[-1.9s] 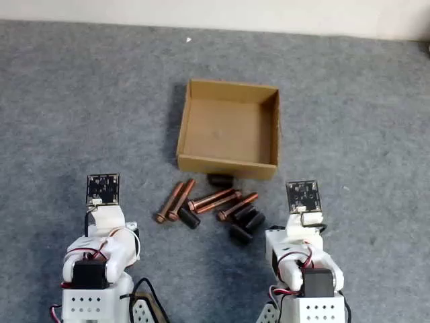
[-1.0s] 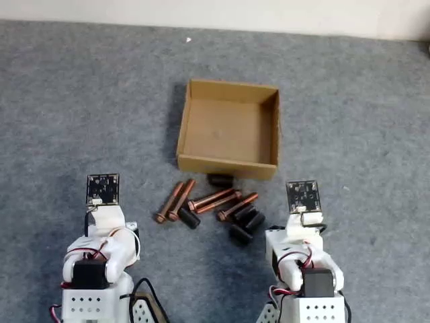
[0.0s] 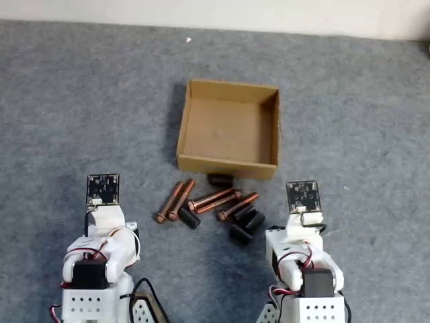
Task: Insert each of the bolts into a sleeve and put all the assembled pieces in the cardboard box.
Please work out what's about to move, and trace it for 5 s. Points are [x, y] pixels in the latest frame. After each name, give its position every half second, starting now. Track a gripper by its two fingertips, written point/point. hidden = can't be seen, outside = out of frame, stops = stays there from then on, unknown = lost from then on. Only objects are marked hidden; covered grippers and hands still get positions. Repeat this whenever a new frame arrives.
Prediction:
black sleeve: [255, 222] [255, 222] [255, 222] hidden hidden hidden hidden [257, 200] [279, 193] [306, 191] [314, 192]
left gripper: [114, 229]/[121, 229] [114, 229]/[121, 229] [110, 226]/[117, 226] [112, 225]/[118, 226] [112, 225]/[119, 226] [112, 225]/[119, 226] [113, 225]/[119, 227] [113, 225]/[120, 228] [132, 213]/[140, 219] [173, 200]/[184, 212] [201, 197]/[213, 211]
right gripper: [285, 236]/[292, 235] [285, 236]/[292, 235] [286, 228]/[297, 229] [267, 219]/[285, 225] [256, 217]/[274, 225] [249, 217]/[263, 227] [250, 208]/[263, 216] [251, 199]/[263, 205] [273, 192]/[284, 199] [300, 188]/[311, 197] [308, 188]/[318, 198]

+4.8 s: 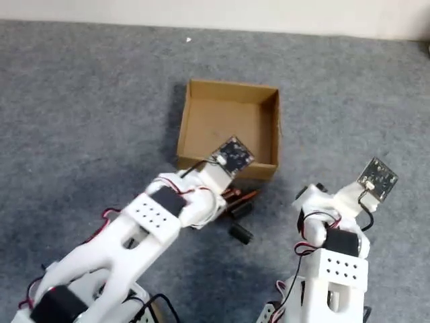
black sleeve: [314, 192] [314, 192] [314, 192] [314, 192] [314, 192] [314, 192] [281, 169] [255, 167] [232, 173] [214, 177] hidden
copper bolt: [219, 201] hidden hidden hidden hidden hidden [184, 139] [191, 139] [200, 139] [208, 141] [214, 150]
left gripper: [193, 199]/[206, 213] [209, 196]/[221, 210] [213, 195]/[223, 208] [217, 196]/[225, 206] [215, 194]/[221, 201] [199, 179]/[206, 185] [183, 141]/[195, 144] [187, 130]/[201, 133] [195, 128]/[209, 130] [203, 128]/[217, 130] [209, 138]/[222, 141]
right gripper: [308, 188]/[318, 198] [308, 188]/[318, 198] [308, 188]/[318, 198] [308, 188]/[318, 198] [308, 188]/[318, 198] [308, 188]/[318, 198] [273, 168]/[287, 174] [245, 168]/[260, 169] [222, 175]/[237, 170] [205, 179]/[219, 170] [210, 172]/[225, 164]

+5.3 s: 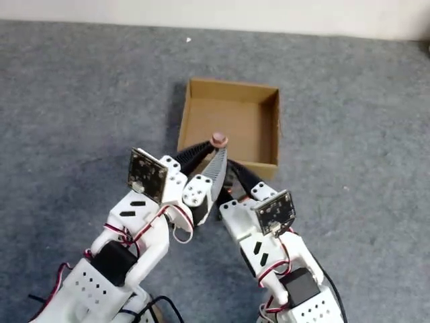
black sleeve: hidden hidden [245, 164] [244, 172] [247, 179] [239, 144] [241, 140] [242, 136] [244, 133] [247, 133] [249, 133]
copper bolt: [218, 155] [229, 160] [240, 164] [244, 174] [248, 182] [241, 149] [242, 146] [243, 143] [245, 141] [248, 140] [250, 140]
left gripper: [212, 144]/[225, 147] [185, 143]/[197, 150] [157, 142]/[169, 153] [121, 176]/[132, 180] [118, 199]/[126, 201] [117, 199]/[126, 201] [117, 199]/[126, 201] [117, 199]/[126, 201] [116, 199]/[125, 201] [112, 199]/[120, 200] [107, 199]/[116, 200]
right gripper: [213, 168]/[228, 161] [222, 165]/[239, 159] [232, 162]/[250, 158] [235, 171]/[253, 167] [238, 179]/[256, 175] [230, 149]/[248, 145] [232, 144]/[250, 139] [233, 138]/[252, 134] [230, 140]/[250, 136] [211, 173]/[229, 166] [191, 206]/[208, 195]

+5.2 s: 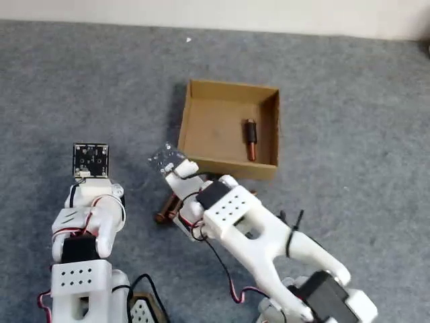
copper bolt: [169, 203] [169, 203] [169, 203] [169, 203] [169, 203] [169, 203] [169, 203] [169, 203] [164, 201] [150, 190] [133, 195]
left gripper: [105, 199]/[114, 199] [105, 199]/[114, 199] [105, 199]/[114, 199] [107, 199]/[116, 199] [118, 193]/[128, 196] [130, 192]/[145, 199] [145, 195]/[158, 201] [159, 197]/[170, 203] [160, 197]/[169, 201] [145, 190]/[153, 187] [126, 196]/[130, 190]
right gripper: [183, 219]/[200, 207] [183, 221]/[198, 211] [183, 223]/[195, 215] [208, 198]/[220, 191] [235, 165]/[249, 161] [243, 162]/[257, 159] stops

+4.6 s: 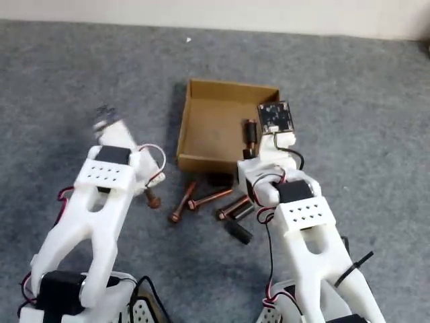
black sleeve: [249, 159] [249, 159] [249, 159] [249, 159] [249, 159] [249, 159] [250, 159] [251, 158] [251, 158] [253, 157] [259, 154]
copper bolt: [146, 188] [130, 197] [127, 195] [126, 193] [126, 193] [126, 193] [126, 193] [126, 193] [127, 192] [129, 188] hidden
left gripper: [142, 188]/[149, 184] [122, 199]/[126, 191] [120, 197]/[123, 189] [112, 194]/[118, 185] [98, 188]/[110, 179] [106, 185]/[118, 192] [117, 184]/[124, 199] [127, 185]/[128, 201] [131, 189]/[130, 198] [133, 184]/[132, 193] [127, 166]/[132, 173]
right gripper: [243, 162]/[257, 159] [243, 162]/[257, 159] [243, 162]/[257, 159] [243, 162]/[257, 159] [243, 162]/[257, 159] [243, 162]/[257, 159] [243, 162]/[258, 159] [245, 161]/[259, 159] [245, 161]/[259, 159] [247, 160]/[261, 158] [252, 158]/[266, 156]

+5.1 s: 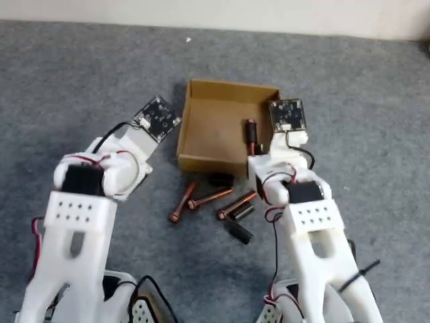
black sleeve: [260, 153] [258, 153] [244, 161] [231, 162] [225, 168] [226, 169] [227, 168] [233, 166] [236, 164] [241, 161] [241, 161]
copper bolt: hidden [162, 133] [187, 131] [198, 125] [217, 136] [219, 143] [222, 148] [231, 162] [237, 166] [242, 164] [242, 164]
left gripper: [126, 163]/[132, 170] [159, 126]/[171, 130] [186, 118]/[200, 121] [195, 115]/[210, 117] [214, 124]/[229, 125] [216, 130]/[232, 131] [218, 135]/[234, 137] [220, 148]/[241, 156] [191, 148]/[214, 159] [143, 147]/[154, 151] [119, 170]/[128, 172]
right gripper: [253, 157]/[267, 155] [250, 159]/[266, 157] [235, 166]/[252, 162] [222, 166]/[240, 161] [217, 170]/[231, 161] [218, 169]/[232, 160] [219, 168]/[234, 160] [226, 166]/[243, 157] [229, 164]/[246, 156] [232, 161]/[251, 155] [232, 161]/[251, 155]

